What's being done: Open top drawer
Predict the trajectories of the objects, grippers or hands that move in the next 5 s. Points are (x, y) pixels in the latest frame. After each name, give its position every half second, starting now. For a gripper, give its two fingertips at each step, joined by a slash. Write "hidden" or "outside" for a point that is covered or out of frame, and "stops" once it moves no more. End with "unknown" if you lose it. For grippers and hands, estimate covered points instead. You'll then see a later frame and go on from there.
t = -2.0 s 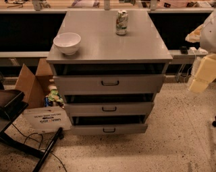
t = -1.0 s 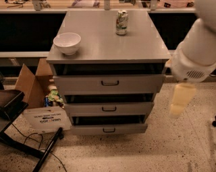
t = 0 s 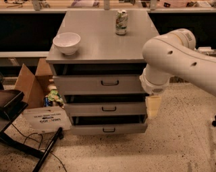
robot gripper with yellow fingers: (152, 119)/(150, 100) (148, 107)/(147, 90) (143, 98)/(143, 83) (139, 99)/(140, 86) (138, 99)/(138, 92) (149, 106)/(149, 101) (148, 108)/(148, 102) (139, 106)/(139, 93) (132, 104)/(132, 89) (127, 102)/(128, 90) (126, 98)/(127, 90)

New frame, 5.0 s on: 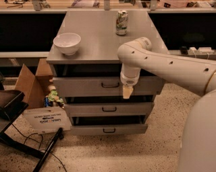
grey top drawer: (109, 73) (110, 77) (110, 78) (110, 79) (110, 82) (110, 85) (110, 88) (110, 89) (110, 92) (111, 93) (111, 94)
robot gripper with yellow fingers: (126, 98)/(127, 90) (128, 95)/(128, 91) (128, 94)/(128, 91) (129, 95)/(129, 92) (131, 99)/(131, 96) (132, 103)/(132, 100) (134, 107)/(134, 104) (135, 110)/(135, 107) (137, 114)/(137, 111) (138, 116)/(138, 113) (139, 118)/(139, 115)

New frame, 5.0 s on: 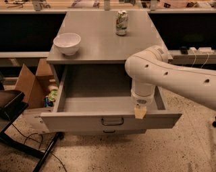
grey top drawer: (111, 94) (111, 96) (111, 97) (111, 98) (111, 99) (111, 99) (111, 99) (111, 99) (111, 99) (111, 101) (112, 103)
robot gripper with yellow fingers: (139, 118)/(139, 115) (140, 121)/(140, 117) (141, 124)/(141, 120) (142, 126)/(142, 122) (142, 127)/(142, 123) (142, 127)/(142, 123) (142, 127)/(142, 123) (142, 133)/(141, 119) (141, 140)/(140, 115) (146, 142)/(145, 124) (151, 144)/(150, 134)

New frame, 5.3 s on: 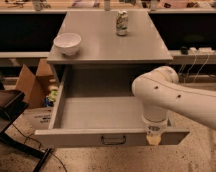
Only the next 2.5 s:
grey top drawer: (112, 104) (112, 108) (112, 112) stops
robot gripper with yellow fingers: (154, 145)/(153, 140) (156, 150)/(155, 145) (159, 155)/(158, 150) (159, 155)/(158, 150) (169, 156)/(167, 143) (185, 159)/(182, 133)

